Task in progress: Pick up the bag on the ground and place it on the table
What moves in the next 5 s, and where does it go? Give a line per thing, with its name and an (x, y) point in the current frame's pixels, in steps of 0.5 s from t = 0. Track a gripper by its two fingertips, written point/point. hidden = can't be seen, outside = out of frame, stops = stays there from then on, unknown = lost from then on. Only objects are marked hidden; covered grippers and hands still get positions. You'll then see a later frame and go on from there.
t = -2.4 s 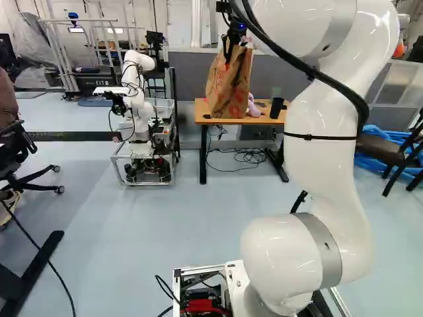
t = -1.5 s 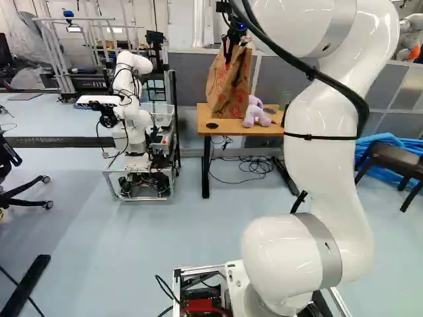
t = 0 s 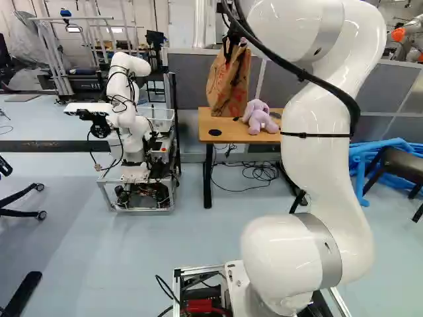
brown paper bag: (229, 83) (228, 88) (227, 94) (226, 100) (225, 105) (225, 110) stops
robot's right gripper: (227, 68)/(228, 68) (228, 72)/(228, 72) (227, 78)/(228, 78) (226, 83)/(226, 83) (225, 89)/(226, 89) (225, 95)/(225, 95) (218, 95)/(232, 95) (215, 89)/(236, 90) (216, 83)/(237, 84) (216, 77)/(238, 78) (217, 70)/(239, 72)

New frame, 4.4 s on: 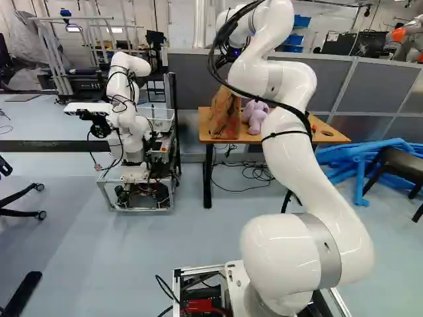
brown paper bag: (225, 112) (225, 112) (225, 112) (225, 112) (225, 112) (225, 112) (224, 111) (223, 108) (221, 105) (219, 103) (218, 102)
robot's right gripper: (216, 78)/(238, 79) (217, 71)/(239, 73) (218, 66)/(241, 67) (219, 66)/(243, 67) (221, 67)/(246, 68) stops

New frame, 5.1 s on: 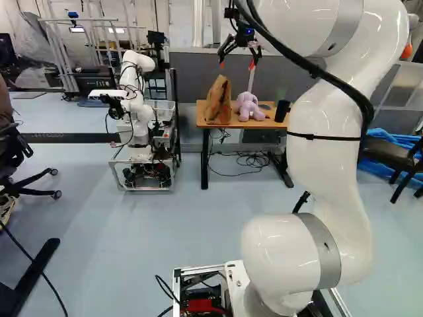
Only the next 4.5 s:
robot's right gripper: (222, 69)/(249, 70) (222, 72)/(247, 73) (220, 77)/(246, 78) (219, 85)/(244, 86) (218, 96)/(243, 96) (217, 109)/(242, 109) (217, 121)/(243, 121) (218, 131)/(245, 131) (218, 138)/(247, 137) (219, 142)/(247, 141)

